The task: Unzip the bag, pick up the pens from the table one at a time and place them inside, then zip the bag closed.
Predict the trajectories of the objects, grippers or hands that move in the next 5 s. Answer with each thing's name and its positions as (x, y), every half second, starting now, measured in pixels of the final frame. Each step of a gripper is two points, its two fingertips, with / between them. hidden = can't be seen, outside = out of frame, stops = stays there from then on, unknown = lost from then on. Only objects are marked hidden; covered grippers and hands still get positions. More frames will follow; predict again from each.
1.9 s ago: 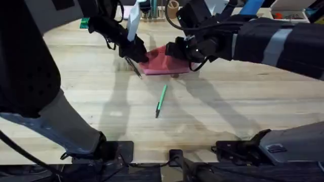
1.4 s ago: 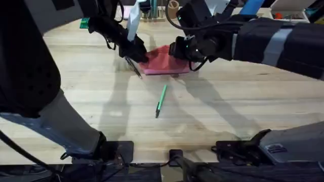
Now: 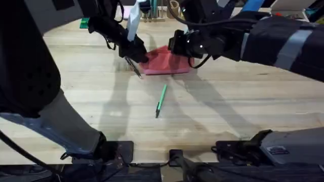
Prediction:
robot's right gripper: (175, 48)/(175, 48) (165, 49)/(165, 49) (158, 49)/(158, 49) (142, 50)/(142, 50) (142, 50)/(142, 50) (142, 54)/(142, 54) (161, 50)/(181, 43) (165, 36)/(186, 19) (164, 36)/(182, 13) (166, 36)/(179, 7) (170, 27)/(186, 1)

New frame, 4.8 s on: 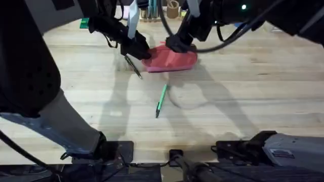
robot's right gripper: (167, 37)/(180, 8) (168, 23)/outside (169, 26)/(184, 6) (170, 29)/(185, 10) (166, 32)/(180, 14) (161, 43)/(173, 29) (161, 47)/(173, 33) (159, 47)/(170, 35) (160, 45)/(170, 33) (162, 46)/(171, 36) (163, 46)/(169, 39)

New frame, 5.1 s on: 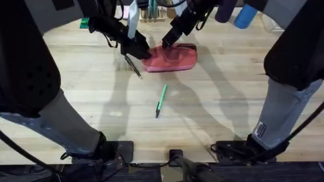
robot's left gripper: (152, 54)/(152, 54) (152, 54)/(152, 54) (152, 54)/(152, 54) (152, 54)/(152, 54) (152, 54)/(152, 54) (152, 54)/(152, 54) (152, 54)/(152, 54) (153, 54)/(153, 54) (153, 54)/(153, 54) (154, 45)/(156, 62) (152, 44)/(155, 61)
robot's right gripper: (163, 46)/(169, 39) (167, 43)/(167, 43) (167, 43)/(167, 43) (167, 44)/(167, 44) (161, 42)/(161, 42) (155, 46)/(155, 46) (148, 48)/(148, 47) (144, 57)/(147, 39) (159, 42)/(165, 22) (173, 36)/(179, 11) (176, 34)/(184, 8)

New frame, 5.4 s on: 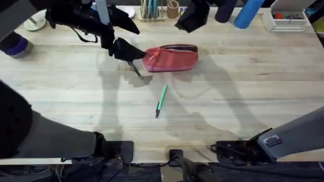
robot's right gripper: (176, 23)/outside (180, 7)/outside (182, 19)/(182, 19) (184, 32)/(184, 32) (181, 36)/(181, 36) (178, 40)/(178, 40) (174, 48)/(174, 48) (171, 55)/(171, 55) (171, 61)/(170, 49) (171, 64)/(169, 47) (172, 65)/(170, 48)

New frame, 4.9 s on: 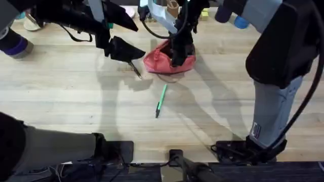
robot's left gripper: (138, 30)/(145, 50) (136, 28)/(143, 49) (121, 29)/(132, 44) (112, 40)/(128, 45) (111, 43)/(128, 43) (111, 51)/(134, 46) (111, 56)/(132, 41) (114, 59)/(134, 44) (119, 69)/(135, 57) (125, 67)/(135, 59) (130, 63)/(130, 63)
robot's right gripper: (171, 64)/(170, 48) (174, 57)/(174, 38) (181, 40)/(190, 20) (183, 33)/(195, 13) (182, 32)/(195, 13) (183, 31)/(199, 14) (185, 31)/(202, 15) stops

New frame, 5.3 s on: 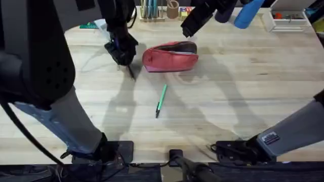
black pen: (129, 68) (128, 33) (153, 9) (177, 13) (188, 25) (191, 35) (180, 44) (170, 53) hidden hidden hidden
robot's left gripper: (127, 63)/(127, 63) (127, 30)/(127, 30) (156, 1)/(156, 1) (180, 5)/(181, 5) (192, 21)/(192, 21) (194, 36)/(195, 36) (178, 47)/(178, 47) (171, 53)/(171, 54) (166, 48)/(174, 63) (157, 32)/(168, 49) (140, 32)/(151, 49)
robot's right gripper: (185, 33)/(203, 16) (197, 19)/outside (209, 13)/outside (222, 8)/outside (233, 2)/outside (232, 2)/outside (233, 3)/outside (233, 3)/outside (233, 3)/outside (232, 3)/outside outside

